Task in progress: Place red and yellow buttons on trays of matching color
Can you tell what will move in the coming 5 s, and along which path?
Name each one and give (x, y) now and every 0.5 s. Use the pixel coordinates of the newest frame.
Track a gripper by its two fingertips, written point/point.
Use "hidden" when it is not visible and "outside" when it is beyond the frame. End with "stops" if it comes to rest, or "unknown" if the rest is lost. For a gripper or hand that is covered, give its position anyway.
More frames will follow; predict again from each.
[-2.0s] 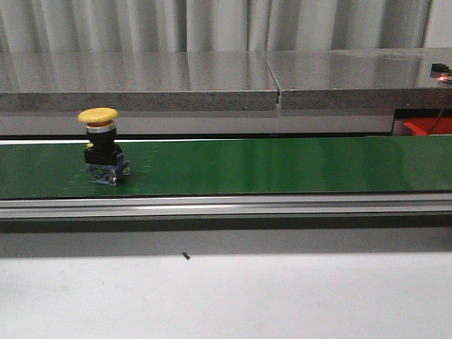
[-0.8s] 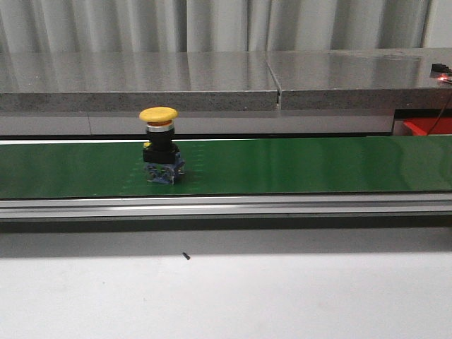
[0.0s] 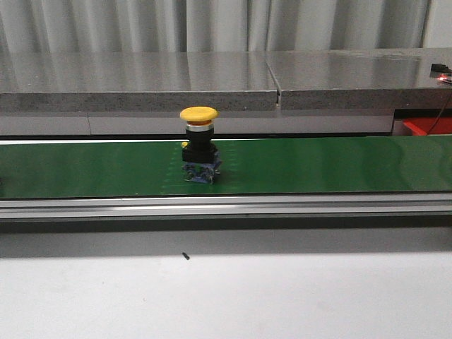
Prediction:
yellow mushroom push button: (201, 145) (222, 145) (245, 144) (267, 144) (292, 143) (312, 132) (328, 115) (338, 105) hidden hidden hidden
yellow mushroom push button: hidden (1, 151) (14, 150) (34, 149) (58, 149) (82, 148) (107, 148) (132, 148) (156, 147) (180, 147) (206, 147)
robot's right gripper: outside outside outside outside (328, 52)/(388, 62) (293, 110)/(350, 115) (306, 126)/(336, 127) (372, 54)/(405, 57) outside outside outside

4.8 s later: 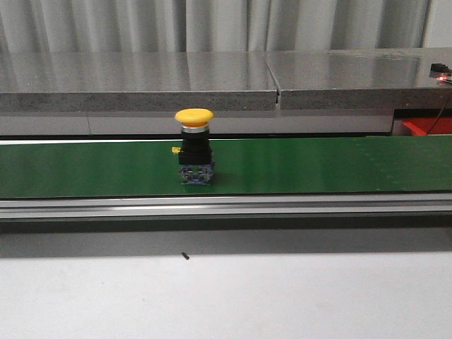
yellow mushroom push button: (195, 147) (222, 146) (248, 146) (273, 145) (297, 145) (318, 144) (340, 143) (355, 137) (369, 119) hidden hidden
robot's right gripper: outside outside outside outside outside (416, 100)/outside (345, 123)/(378, 119) (329, 124)/(355, 121) (366, 87)/(397, 86) outside outside

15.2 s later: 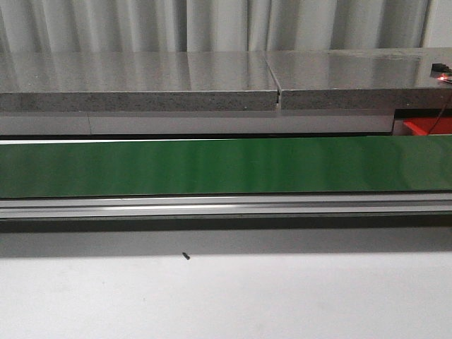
red mushroom push button: hidden hidden hidden hidden hidden (10, 140) (28, 139) (49, 139) (73, 139) (98, 138) (124, 138)

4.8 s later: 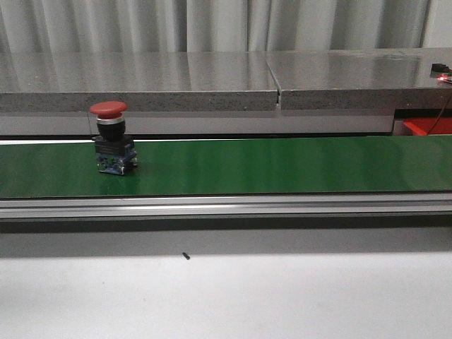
red mushroom push button: (113, 138) (141, 138) (163, 138) (186, 137) (209, 136) (230, 136) (253, 135) (274, 135) (295, 134) (320, 108) (342, 73)
red mushroom push button with yellow tab: hidden hidden hidden (1, 147) (11, 146) (32, 145) (56, 145) (78, 144) (101, 144) (125, 143) (139, 143)
robot's right gripper: outside outside outside outside outside outside outside (336, 56)/(388, 60) (292, 100)/(333, 98) (289, 112)/(314, 111) (390, 17)/(418, 19)

